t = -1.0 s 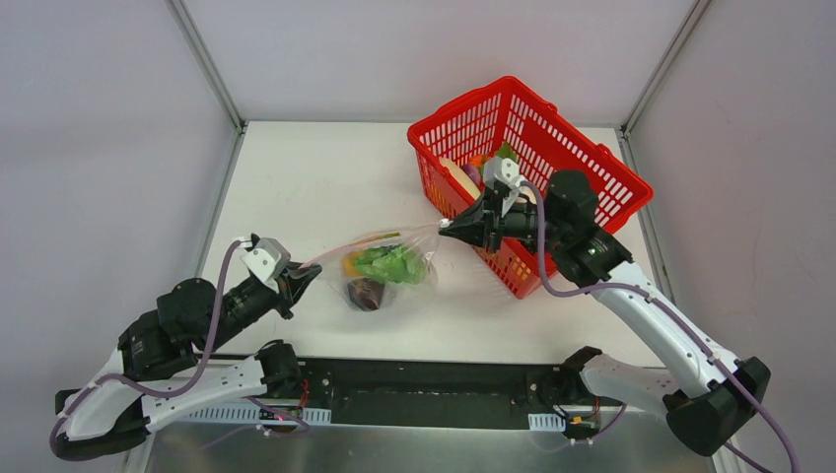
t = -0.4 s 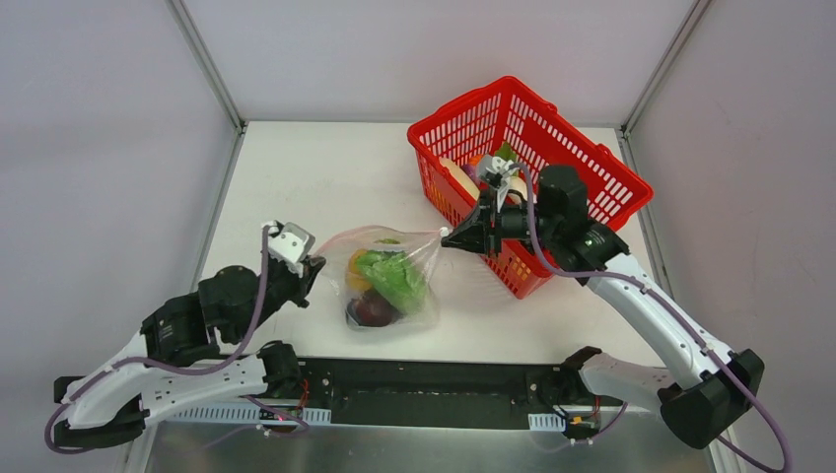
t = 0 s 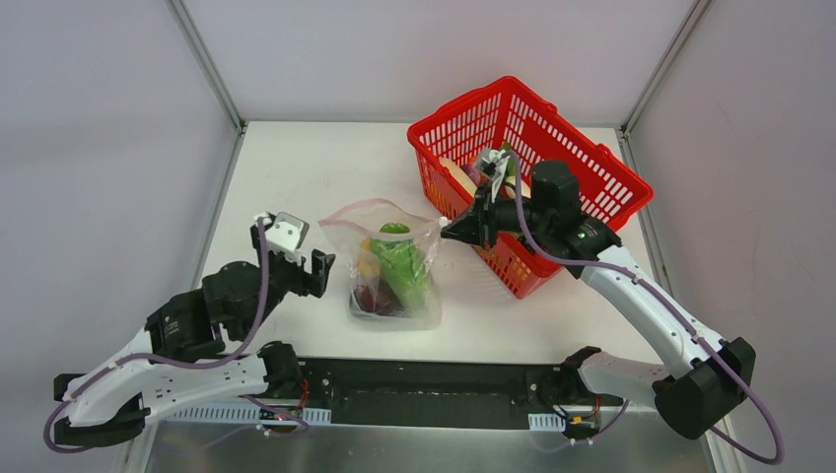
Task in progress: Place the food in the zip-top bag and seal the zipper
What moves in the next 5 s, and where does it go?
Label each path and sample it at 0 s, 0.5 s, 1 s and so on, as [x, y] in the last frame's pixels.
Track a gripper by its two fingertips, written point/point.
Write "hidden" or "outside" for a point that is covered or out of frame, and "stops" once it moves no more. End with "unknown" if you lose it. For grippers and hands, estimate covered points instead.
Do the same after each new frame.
robot's left gripper: [299, 236]/[332, 251] [347, 208]/[381, 244] [409, 191]/[431, 237] [427, 196]/[437, 232] [440, 219]/[442, 231] [440, 227]/[440, 229] [431, 227]/[431, 229] [414, 231]/[414, 233] [392, 239]/[393, 241] [415, 242]/[416, 244] [422, 241]/[423, 243]
robot's right gripper: [441, 232]/[441, 232] [441, 232]/[441, 232] [442, 233]/[442, 233] [437, 238]/[437, 238] [433, 239]/[433, 239] [434, 237]/[434, 237] [431, 234]/[431, 234] [435, 230]/[435, 230] [445, 225]/[445, 225] [434, 248]/[437, 225] [422, 248]/[421, 241]

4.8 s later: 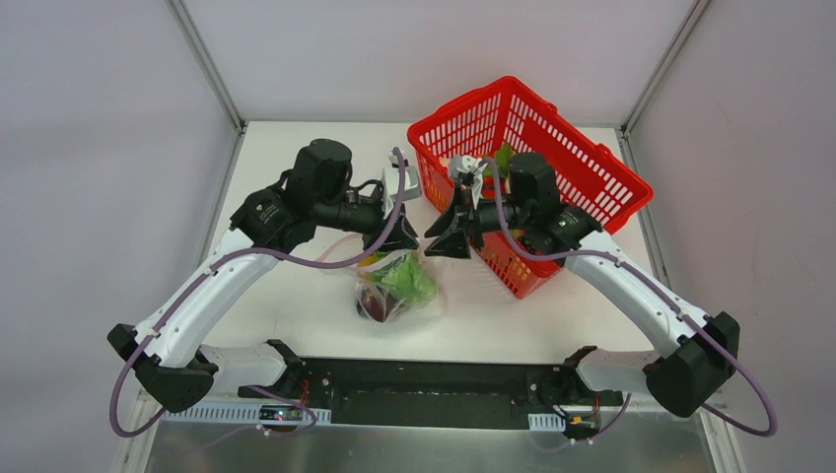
robot's left gripper: [420, 241]/[421, 243] [420, 237]/[421, 239] [402, 236]/[403, 238] [385, 247]/[385, 249] [367, 254]/[368, 256] [343, 263]/[344, 265] [323, 253]/[340, 270] [280, 227]/[323, 245] [271, 227]/[315, 240] [298, 236]/[339, 248] [316, 254]/[355, 258]
robot's right gripper: [424, 251]/[424, 238] [422, 242]/[422, 242] [426, 233]/[426, 233] [430, 231]/[430, 231] [434, 227]/[434, 227] [436, 222]/[436, 222] [435, 223]/[435, 223] [396, 172]/[396, 172] [413, 285]/[414, 279] [422, 297]/[425, 283] [441, 252]/[460, 244]

